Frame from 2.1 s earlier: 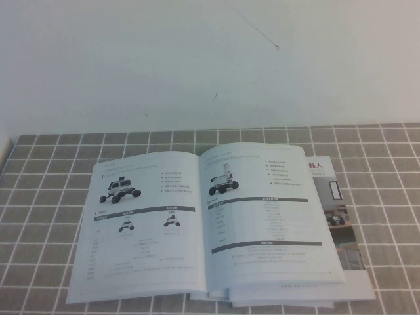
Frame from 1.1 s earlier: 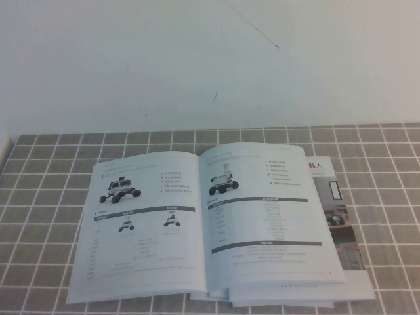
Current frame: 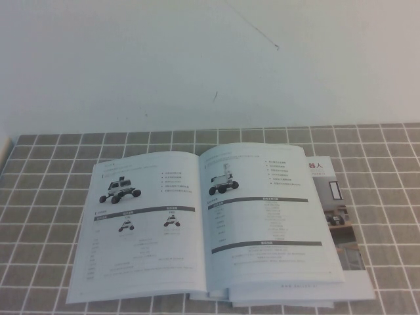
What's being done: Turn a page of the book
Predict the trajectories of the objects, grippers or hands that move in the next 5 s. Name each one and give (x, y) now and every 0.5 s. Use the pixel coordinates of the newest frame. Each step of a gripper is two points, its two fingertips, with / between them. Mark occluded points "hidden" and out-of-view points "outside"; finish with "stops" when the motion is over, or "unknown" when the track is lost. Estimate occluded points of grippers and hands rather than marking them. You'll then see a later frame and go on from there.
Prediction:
robot's left gripper: outside outside (88, 206)/(88, 206) (167, 247)/(167, 247) (187, 267)/(187, 267) (193, 264)/(193, 264) (183, 223)/(183, 223) (154, 224)/(154, 224) (172, 239)/(172, 239) (180, 238)/(180, 238) (185, 246)/(185, 246)
robot's right gripper: outside outside (331, 191)/(331, 191) (280, 230)/(280, 230) (288, 259)/(288, 259) (302, 240)/(302, 240) (305, 232)/(315, 227) (308, 218)/(328, 219) (305, 226)/(325, 229) (306, 234)/(325, 234) (295, 234)/(312, 234)

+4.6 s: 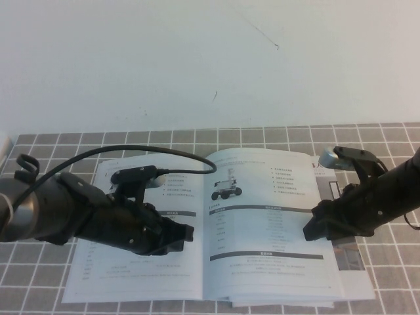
open book: (203, 228) (203, 228) (203, 228) (198, 228) (198, 228) (198, 228) (197, 228) (195, 227) (194, 223) (194, 224) (193, 228)
robot's left gripper: (182, 243)/(182, 243) (185, 245)/(185, 245) (186, 246)/(186, 246) (186, 247)/(186, 247) (187, 243)/(187, 243) (176, 217)/(176, 217) (171, 230)/(171, 230) (172, 233)/(172, 233) (172, 234)/(172, 234) (175, 235)/(175, 235) (200, 239)/(200, 239)
robot's right gripper: (306, 235)/(324, 236) (290, 229)/(307, 231) (297, 211)/(314, 210) (288, 222)/(304, 223) (274, 193)/(289, 195) (297, 205)/(314, 203) (297, 218)/(314, 218) (290, 224)/(307, 225) (285, 201)/(301, 203) (294, 193)/(310, 193) (304, 202)/(321, 201)

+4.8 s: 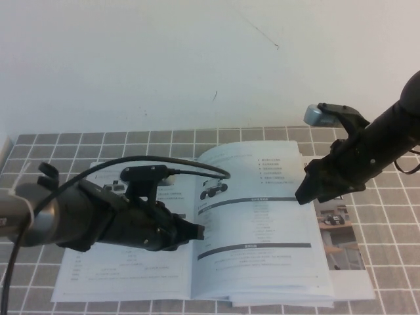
robot's left gripper: (190, 237)/(190, 237) (201, 231)/(201, 231) (168, 211)/(168, 211) (160, 240)/(160, 240) (160, 241)/(160, 241) (160, 240)/(160, 240) (160, 240)/(160, 240) (162, 241)/(162, 241) stops
robot's right gripper: (300, 198)/(317, 197) (307, 220)/(325, 220) (286, 213)/(303, 213) (285, 215)/(303, 213) (289, 227)/(307, 225) (267, 222)/(283, 223) (253, 213)/(267, 215) (297, 225)/(314, 222) (284, 226)/(300, 225) (268, 204)/(282, 204) (267, 185)/(281, 184)

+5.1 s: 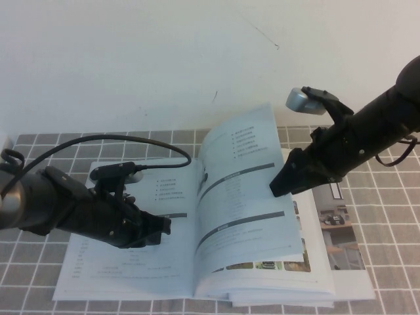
open book: (195, 221) (195, 222) (196, 221) (198, 218) (198, 219) (199, 220) (199, 220) (199, 220) (198, 219) (190, 214) (183, 210)
robot's left gripper: (165, 240)/(165, 240) (165, 241)/(165, 241) (166, 240)/(166, 240) (168, 239)/(168, 239) (168, 239)/(168, 239) (168, 220)/(168, 220) (164, 196)/(164, 196) (175, 226)/(175, 226) (246, 246)/(246, 246) (230, 244)/(230, 244) (194, 237)/(194, 237)
robot's right gripper: (274, 189)/(289, 187) (286, 197)/(302, 194) (277, 189)/(292, 189) (261, 176)/(276, 177) (220, 165)/(234, 165) (204, 146)/(217, 149) (204, 146)/(216, 148) (193, 143)/(206, 144) (184, 138)/(198, 140) (180, 140)/(194, 141) (214, 175)/(228, 169)

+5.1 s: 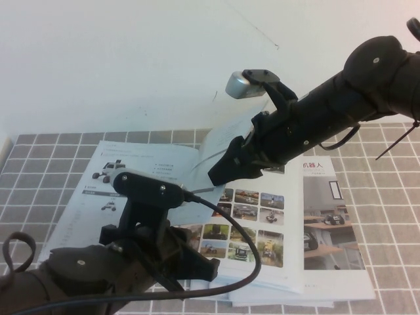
open book: (181, 209) (179, 205) (180, 201) (183, 203) (187, 205) (190, 206) (206, 215) (213, 218) (213, 215) stops
white brochure with cover photo: (290, 230) (290, 230) (290, 230) (290, 229) (291, 229) (291, 229) (309, 223) (316, 220) stops
robot's left gripper: (188, 235)/(189, 235) (182, 233)/(183, 233) (155, 216)/(155, 216) (161, 218)/(162, 218) (173, 243)/(173, 243) (175, 220)/(175, 220) (174, 226)/(174, 226) (176, 252)/(176, 252) (177, 192)/(177, 192) (114, 206)/(114, 206) (47, 177)/(47, 177)
robot's right gripper: (214, 175)/(228, 169) (202, 148)/(215, 142) (230, 171)/(234, 168) (227, 244)/(227, 244) (281, 248)/(281, 248) (254, 259)/(254, 259) (298, 252)/(298, 252) (274, 215)/(274, 215) (284, 166)/(284, 166) outside outside

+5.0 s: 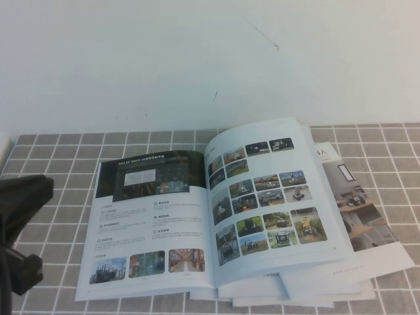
robot's left gripper: (47, 177)/(47, 177) (43, 176)/(43, 176) (60, 217)/(60, 217) outside outside outside outside stops

